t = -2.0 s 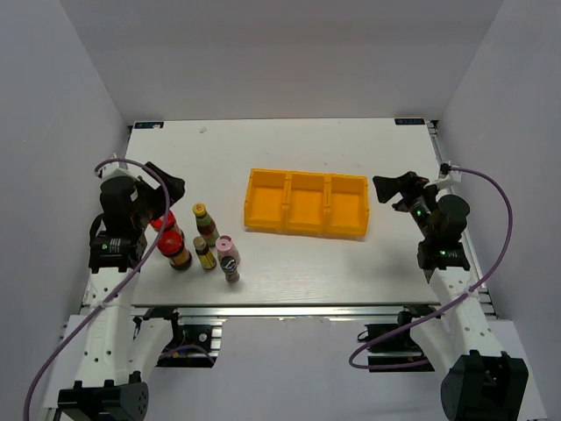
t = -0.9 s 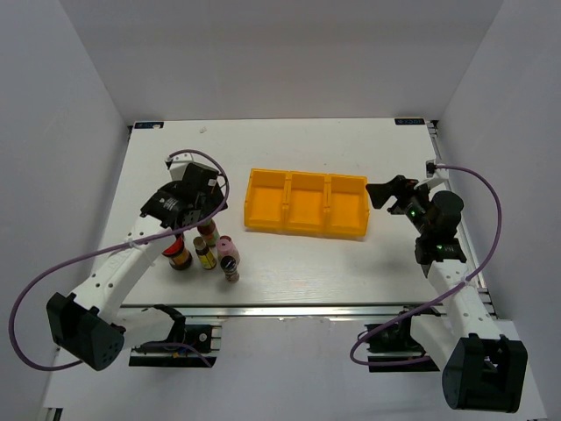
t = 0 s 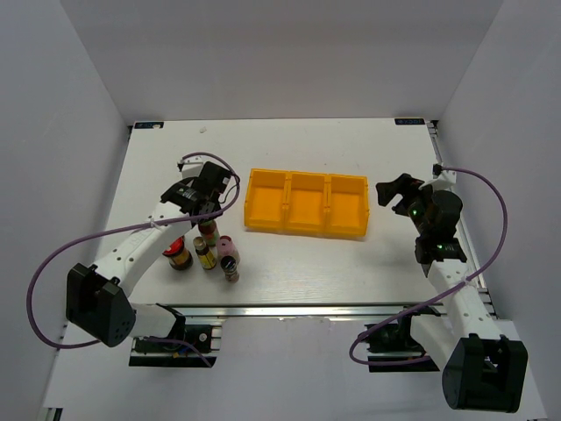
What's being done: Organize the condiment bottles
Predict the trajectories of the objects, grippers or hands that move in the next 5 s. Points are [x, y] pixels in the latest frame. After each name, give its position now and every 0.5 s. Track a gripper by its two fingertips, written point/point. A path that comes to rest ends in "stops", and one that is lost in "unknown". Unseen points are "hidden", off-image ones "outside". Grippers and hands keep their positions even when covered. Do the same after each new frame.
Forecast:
yellow-capped sauce bottle with green label: [207, 225] [207, 215] [241, 165] [263, 175] stops
robot's left gripper: [197, 215]/[209, 211] [197, 203]/[209, 199] [228, 145]/[241, 143] [256, 157]/[268, 156] [258, 159]/[270, 159] [256, 162]/[269, 161] [249, 159]/[277, 158] [196, 202]/[226, 188] [182, 250]/[211, 237] [189, 251]/[208, 243] [194, 247]/[205, 243]
robot's right gripper: [378, 184]/[401, 189] [380, 184]/[404, 191] [382, 184]/[406, 191] [385, 184]/[409, 192] [389, 185]/[414, 194] stops

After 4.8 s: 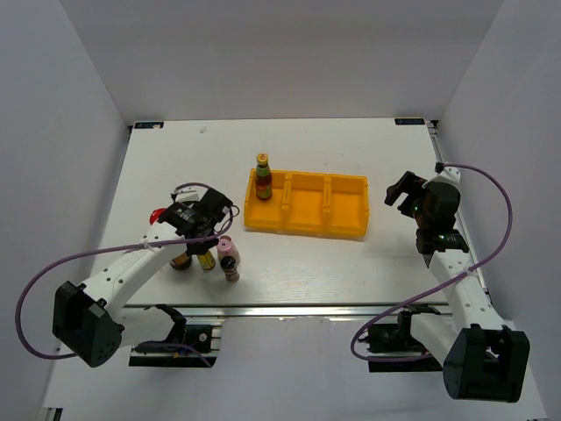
small yellow-label bottle: [205, 253] [201, 242] [234, 190] [249, 195] [260, 200] stops
robot's left gripper: [194, 248]/[205, 244] [191, 236]/[202, 232] [223, 186]/[234, 182] [249, 182]/[259, 180] [251, 191]/[262, 190] [246, 192]/[274, 190] [200, 198]/[230, 188] [151, 227]/[175, 208] [152, 229]/[175, 209] [155, 230]/[175, 212] [158, 228]/[175, 212]

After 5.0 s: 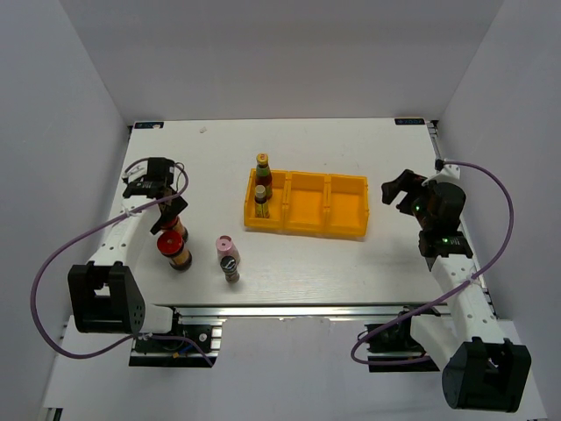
red-lidded sauce jar: [172, 225] [192, 183] [243, 169] [293, 162] [313, 176] [311, 181] stops
robot's left gripper: [159, 227]/[176, 212] [178, 184]/[198, 170] [228, 152]/[253, 144] [283, 152]/[308, 153] [299, 170]/[322, 173] [302, 174]/[323, 178] [300, 173]/[322, 177] [302, 168]/[327, 172] [298, 158]/[326, 163] [191, 186]/[222, 174] [154, 251]/[181, 232]

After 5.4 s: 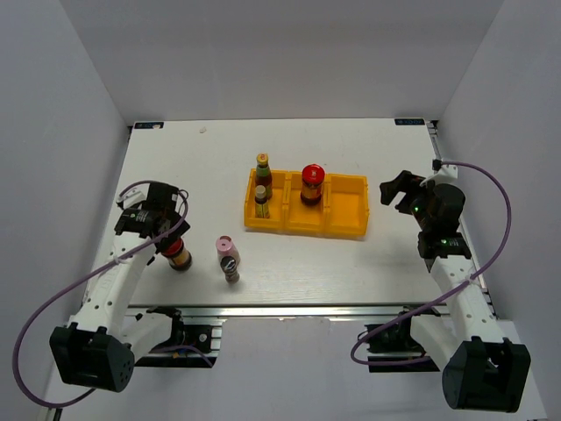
red-lidded sauce jar: [174, 251] [174, 252] [184, 218] [238, 175] [283, 176] [297, 190] [305, 201] [311, 201] stops
robot's left gripper: [153, 254]/[177, 233] [162, 255]/[181, 239] [164, 220]/[185, 205] [215, 171]/[237, 162] [272, 160]/[296, 158] [286, 182]/[309, 182] [295, 193]/[317, 195] [301, 195]/[323, 198] [304, 186]/[332, 190] [187, 189]/[215, 174] [169, 219]/[192, 200]
robot's right gripper: [382, 184]/[407, 189] [381, 184]/[406, 189] [380, 184]/[405, 189] [380, 184]/[404, 189] [379, 184]/[403, 189] [380, 185]/[404, 190] [380, 185]/[404, 191] [380, 186]/[405, 191] [380, 183]/[405, 187] [325, 202]/[347, 189] [242, 267]/[259, 243]

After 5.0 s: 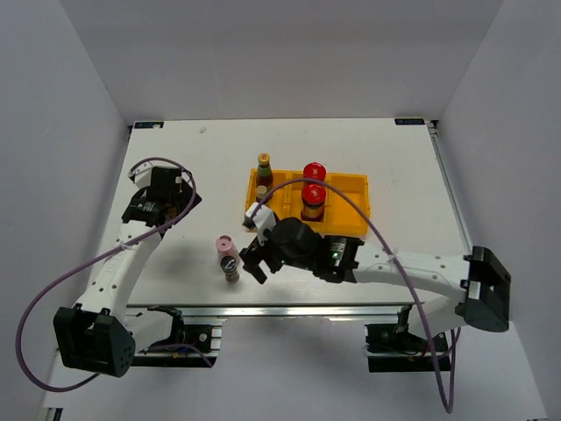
black-capped spice shaker: [230, 269] [230, 269] [230, 269] [265, 232] [360, 167] [351, 187] [346, 186] stops
robot's left gripper: [169, 219]/[192, 200] [172, 220]/[194, 200] [171, 219]/[192, 199] [175, 215]/[197, 196] [180, 212]/[202, 194] [182, 215]/[204, 198] stops
robot's right gripper: [243, 265]/[261, 241] [217, 272]/[238, 252] [223, 266]/[235, 257] [261, 223]/[275, 217] [362, 156]/[377, 158] [348, 180]/[362, 181] [342, 179]/[356, 180] [339, 182]/[359, 182] [330, 158]/[357, 155] [232, 250]/[246, 224] [218, 262]/[233, 240]

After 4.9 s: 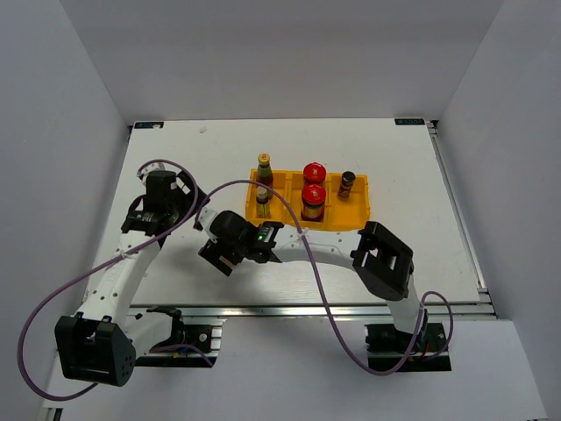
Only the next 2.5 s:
pink-capped spice shaker: [228, 252] [229, 248] [326, 173] [352, 198] [348, 208] [346, 210]
robot's right gripper: [218, 264]/[233, 240] [224, 253]/[234, 241] [314, 171]/[332, 168] [348, 193]/[365, 193] [340, 208]/[355, 208] [336, 200]/[364, 201]

